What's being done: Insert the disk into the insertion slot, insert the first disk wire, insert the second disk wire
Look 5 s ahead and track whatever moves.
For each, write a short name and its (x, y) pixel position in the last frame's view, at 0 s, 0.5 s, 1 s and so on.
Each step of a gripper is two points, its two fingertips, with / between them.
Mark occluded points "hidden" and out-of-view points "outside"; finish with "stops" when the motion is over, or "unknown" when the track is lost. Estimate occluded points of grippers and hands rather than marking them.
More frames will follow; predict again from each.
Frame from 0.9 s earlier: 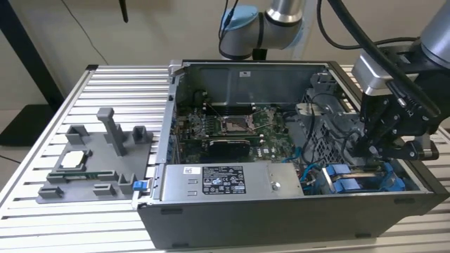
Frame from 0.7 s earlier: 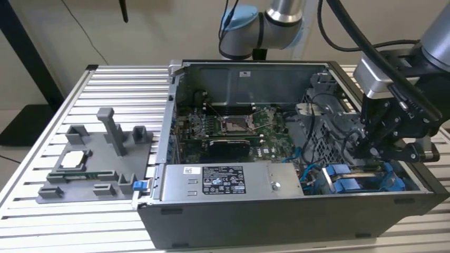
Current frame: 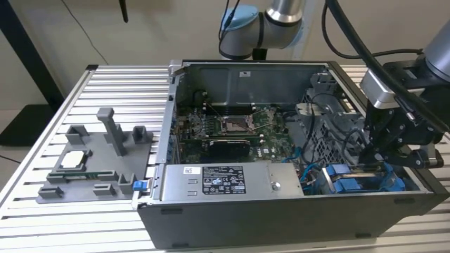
gripper: (367, 157)/(367, 157) (367, 160)/(367, 160) (367, 160)/(367, 160) (367, 160)/(367, 160) (367, 160)/(367, 160) (366, 161)/(366, 161) (366, 161)/(366, 161) (366, 162)/(366, 162) (357, 138)/(383, 182) (362, 130)/(389, 175) (366, 124)/(394, 169)

